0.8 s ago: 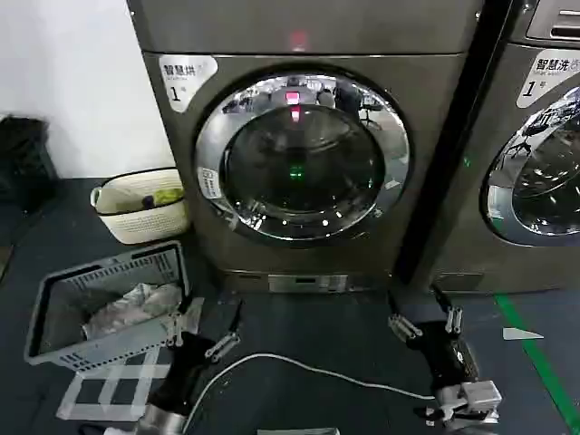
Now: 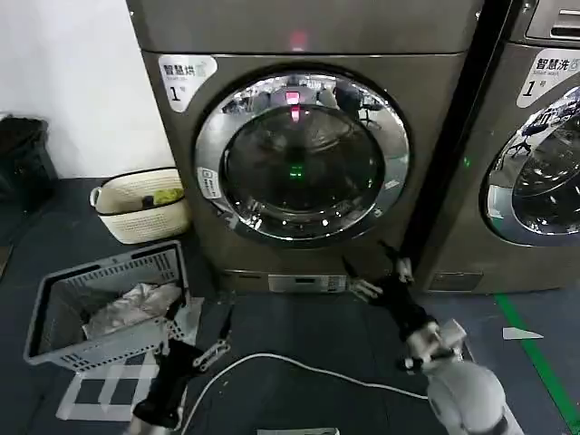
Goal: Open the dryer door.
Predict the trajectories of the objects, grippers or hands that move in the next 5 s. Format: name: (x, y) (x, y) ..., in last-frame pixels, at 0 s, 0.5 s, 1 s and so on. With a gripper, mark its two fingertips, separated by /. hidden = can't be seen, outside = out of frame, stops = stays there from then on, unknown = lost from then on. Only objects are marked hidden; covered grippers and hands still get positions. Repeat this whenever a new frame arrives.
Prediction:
round chrome and glass dryer door: (302, 160) (302, 160) (302, 160) (302, 160) (302, 160) (302, 160) (302, 160) (301, 160) (299, 169) (298, 187) (313, 206)
left gripper: (182, 294)/(233, 304) (179, 297)/(227, 313) (178, 295)/(226, 310) (177, 295)/(226, 310) (176, 295)/(225, 310) (173, 297)/(224, 313) (173, 298)/(224, 314) (173, 299)/(224, 314) (169, 298)/(219, 314) (85, 305)/(145, 312) (115, 270)/(163, 285)
right gripper: (343, 256)/(380, 241) (305, 230)/(343, 211) (275, 212)/(308, 192) (247, 206)/(281, 185) (223, 200)/(257, 178) (210, 195)/(242, 174) (203, 194)/(231, 174) (198, 206)/(225, 180) (196, 235)/(220, 192) (215, 276)/(227, 219) (274, 303)/(274, 247)

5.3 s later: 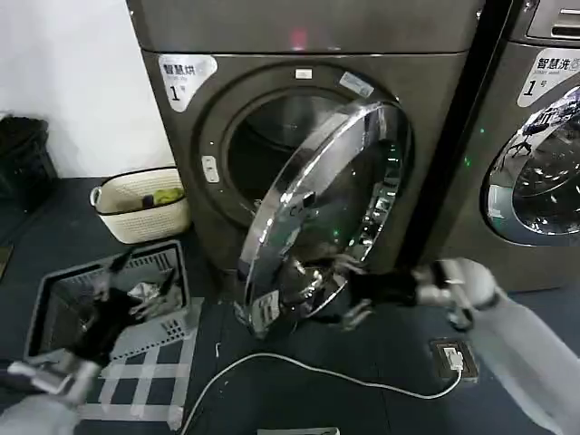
round chrome and glass dryer door: (322, 217) (334, 229) (368, 243) (425, 237) (482, 230) (517, 223) (520, 215) stops
left gripper: (132, 248)/(174, 269) (237, 236)/(275, 282) (316, 231)/(348, 281) (369, 222)/(398, 272) (421, 214)/(448, 264) (445, 220)/(470, 269) (426, 247)/(448, 297) (330, 270)/(345, 307) (214, 292)/(221, 313) (98, 314)/(98, 318) (98, 321)/(100, 326)
right gripper: (309, 319)/(303, 263) (439, 315)/(456, 267) outside outside outside outside outside outside outside outside outside

